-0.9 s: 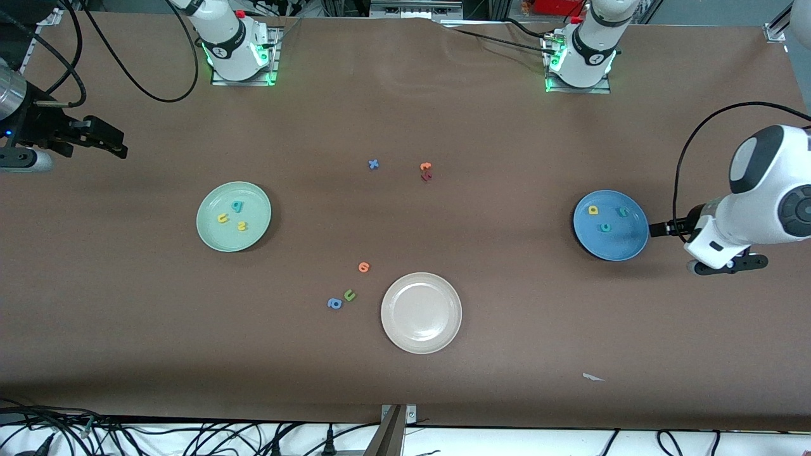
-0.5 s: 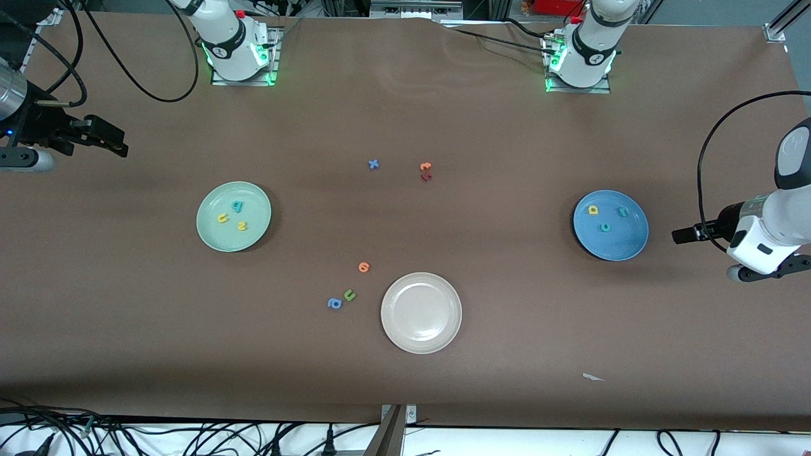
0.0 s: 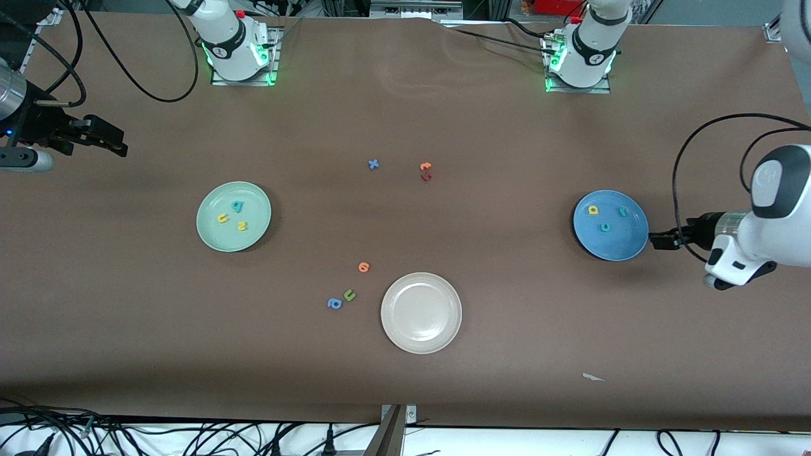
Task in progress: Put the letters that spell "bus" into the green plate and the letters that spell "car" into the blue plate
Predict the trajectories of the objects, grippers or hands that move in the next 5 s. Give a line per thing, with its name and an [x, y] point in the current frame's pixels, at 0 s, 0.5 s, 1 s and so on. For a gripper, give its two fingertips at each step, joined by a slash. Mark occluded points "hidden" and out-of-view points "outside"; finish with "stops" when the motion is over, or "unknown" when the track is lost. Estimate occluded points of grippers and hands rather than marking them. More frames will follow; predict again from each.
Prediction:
robot's left gripper: [652, 236]/[687, 223] [646, 234]/[682, 221] [659, 234]/[695, 219] [670, 229]/[708, 216] [677, 223]/[716, 212] [682, 202]/[726, 193] [680, 201]/[725, 194] [676, 188]/[720, 182] stops

